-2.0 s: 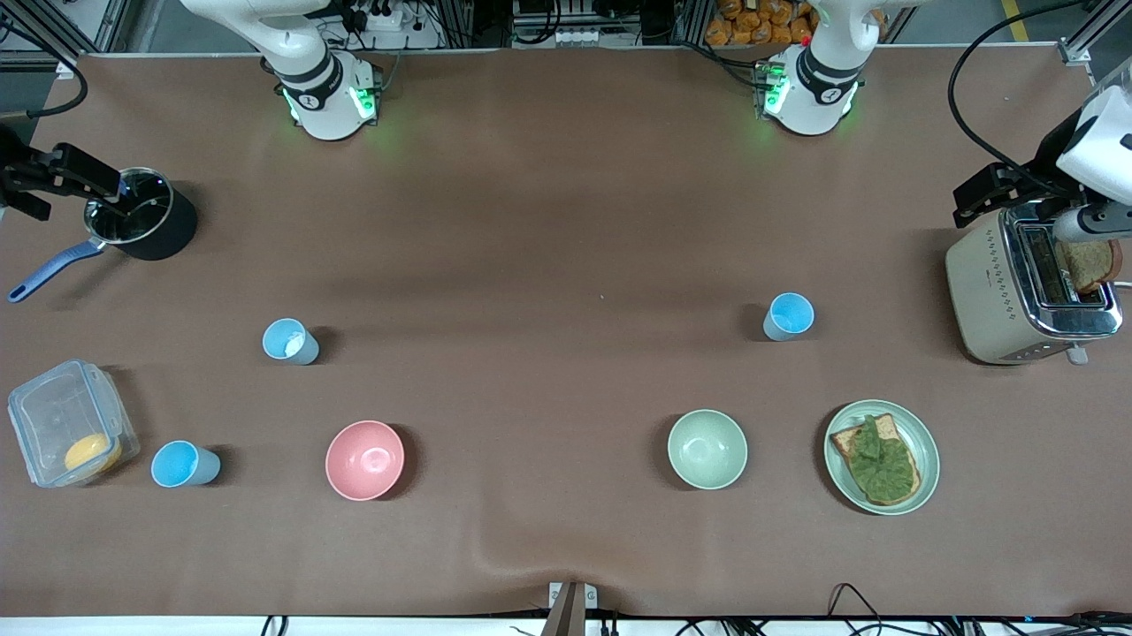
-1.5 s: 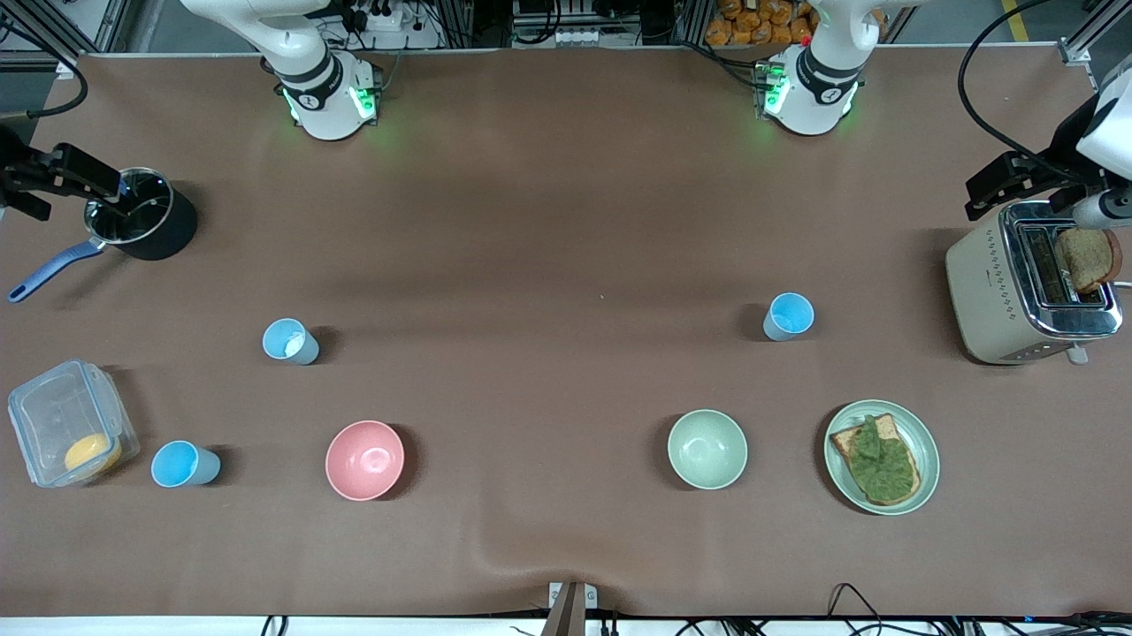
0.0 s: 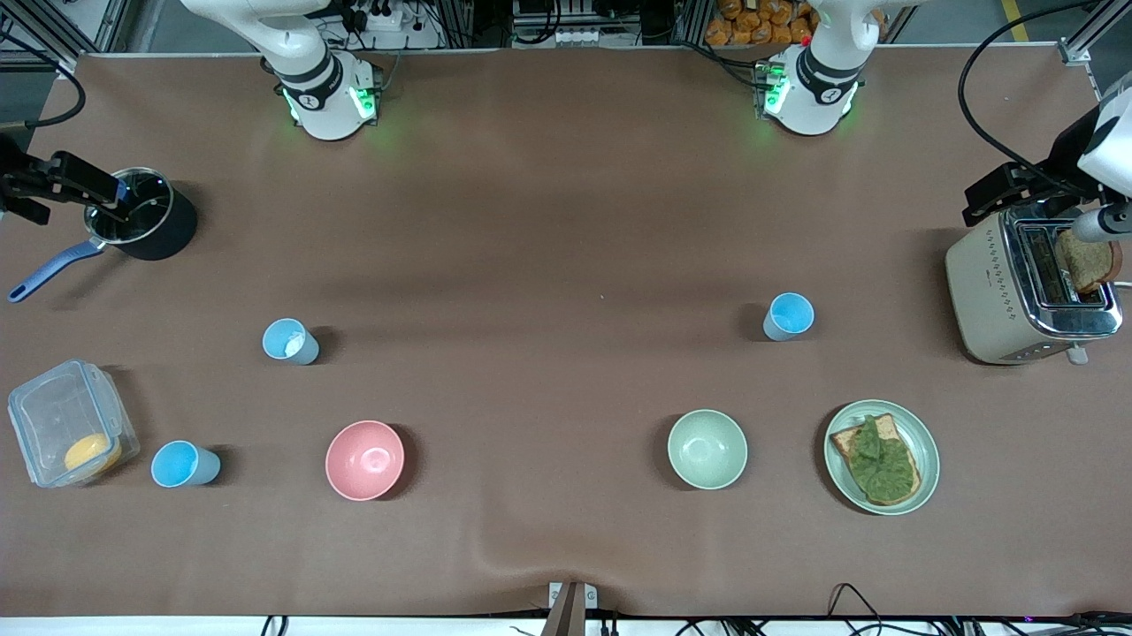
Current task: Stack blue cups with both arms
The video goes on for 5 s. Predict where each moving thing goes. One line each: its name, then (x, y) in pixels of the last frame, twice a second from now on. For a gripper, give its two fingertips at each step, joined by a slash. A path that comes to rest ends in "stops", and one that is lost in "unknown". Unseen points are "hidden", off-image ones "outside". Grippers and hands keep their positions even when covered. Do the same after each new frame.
pale blue cup: (290, 341) (290, 341) (290, 341) (290, 341) (290, 341) (300, 349) (314, 353) (333, 338) (442, 299) (521, 290) (563, 284)
robot's right gripper: (51, 218)/(125, 214) (87, 247)/(156, 243) (169, 315)/(228, 309) (243, 319)/(292, 312) (289, 346)/(332, 340) (314, 347)/(333, 344) (318, 345)/(320, 345) (335, 334)/(337, 334) (454, 284)/(456, 284) (553, 268)/(555, 269) (566, 281)/(568, 281)

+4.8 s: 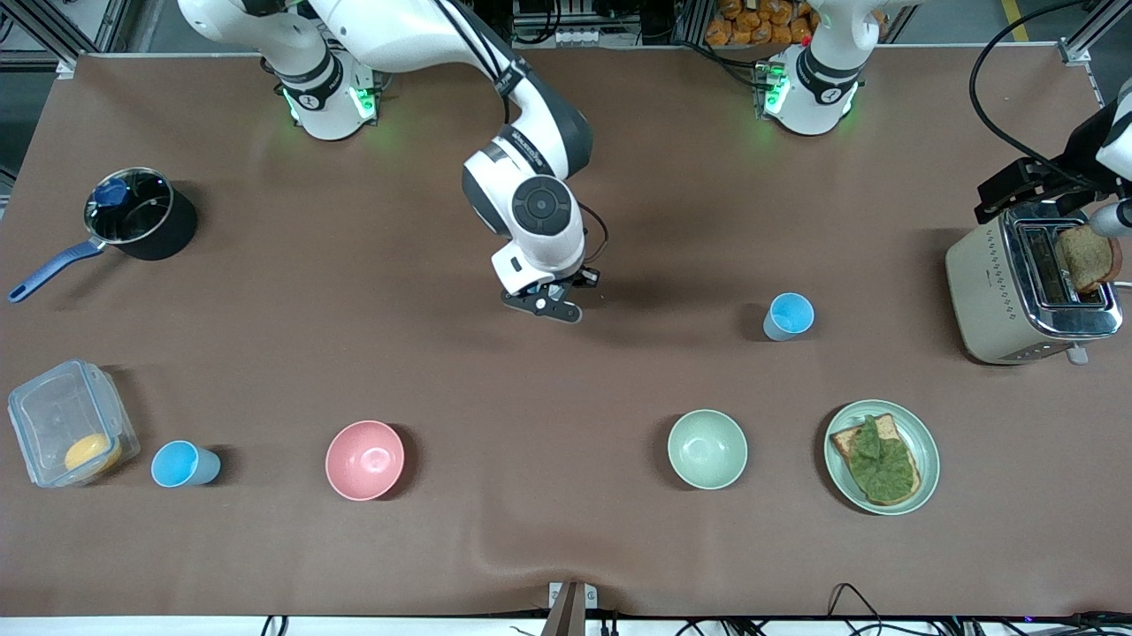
robot's left gripper: (982, 218)/(1056, 209) (981, 217)/(1056, 208) (966, 218)/(1039, 206) (883, 221)/(953, 209) (869, 247)/(936, 236) (821, 274)/(885, 267) (788, 290)/(846, 285) (761, 302)/(815, 299) (747, 315)/(797, 312) (737, 319)/(785, 316) (743, 316)/(783, 313)
robot's right gripper: (563, 281)/(565, 282) (577, 284)/(579, 284) (561, 276)/(581, 284) (489, 247)/(541, 272) (351, 273)/(404, 300) (241, 278)/(300, 290) (127, 261)/(191, 262) (95, 223)/(161, 223) (68, 222)/(140, 222) stops

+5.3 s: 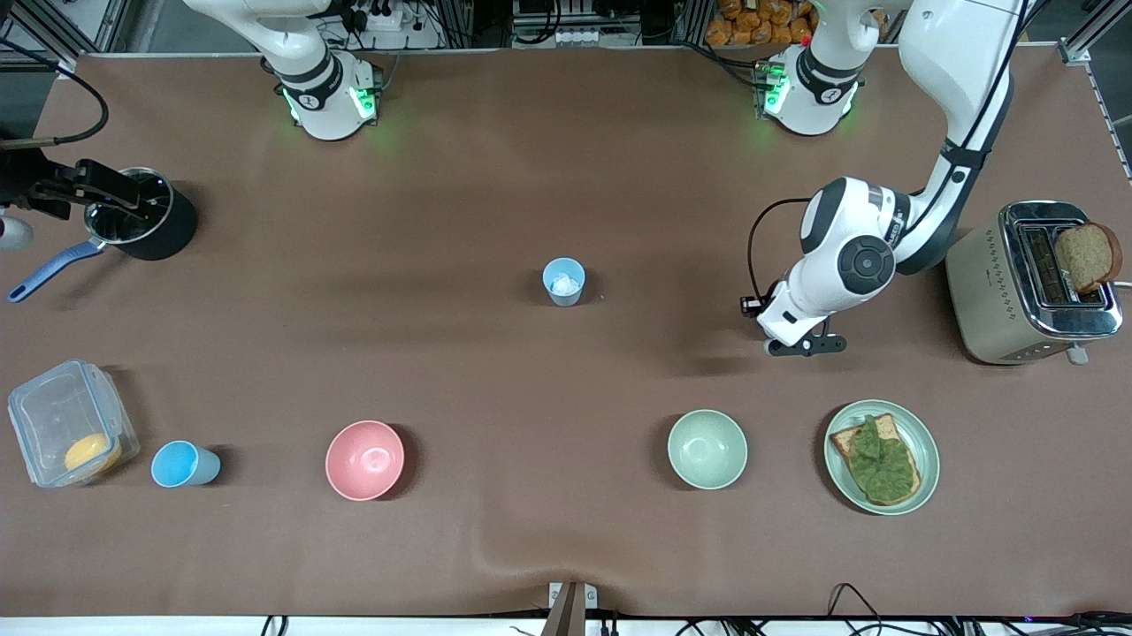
bright blue cup: hidden (778, 322) (729, 300) (679, 278) (634, 260) (612, 260) (590, 260) (578, 261) (573, 264) (569, 266) (565, 270)
robot's left gripper: (750, 314)/(773, 312) (765, 317)/(767, 317) (733, 303)/(735, 303) (666, 265)/(669, 265) (612, 244)/(614, 244) (573, 264)/(576, 264) (560, 257)/(562, 256) (549, 257)/(551, 257) (538, 257)/(540, 256) (540, 264)/(542, 264) (541, 265)/(543, 265)

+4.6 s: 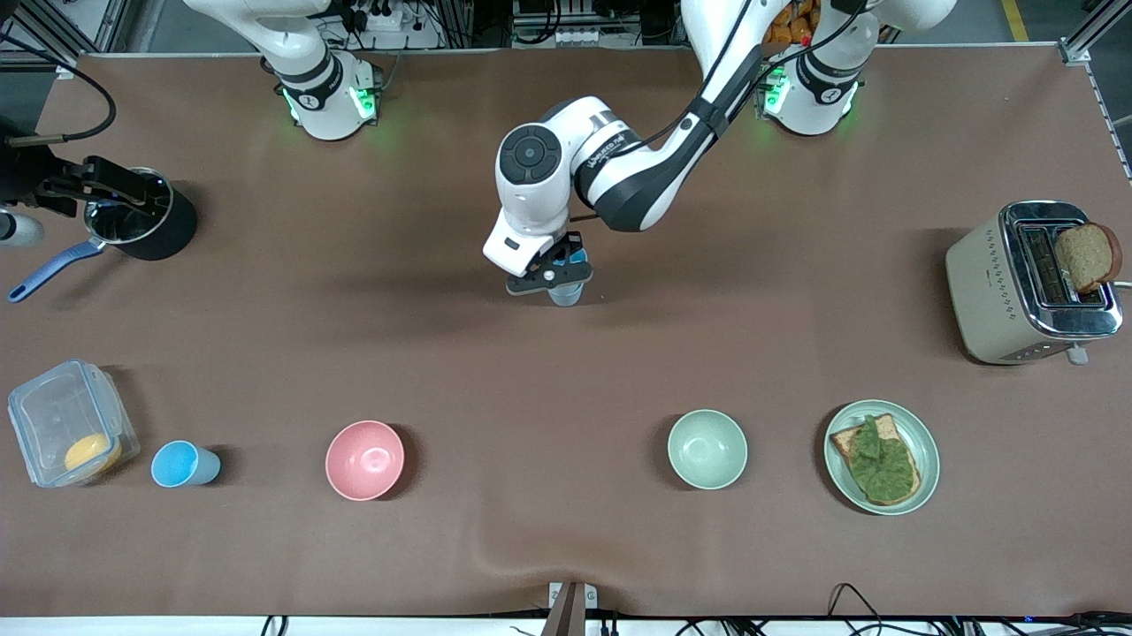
robot's left gripper: (541, 265)/(543, 265) (541, 266)/(543, 265) (531, 267)/(554, 263) (532, 270)/(582, 259) (686, 267)/(748, 252) (888, 225)/(956, 215) (943, 193)/(1017, 185) (946, 209)/(1019, 202) (955, 224)/(1029, 218) stops

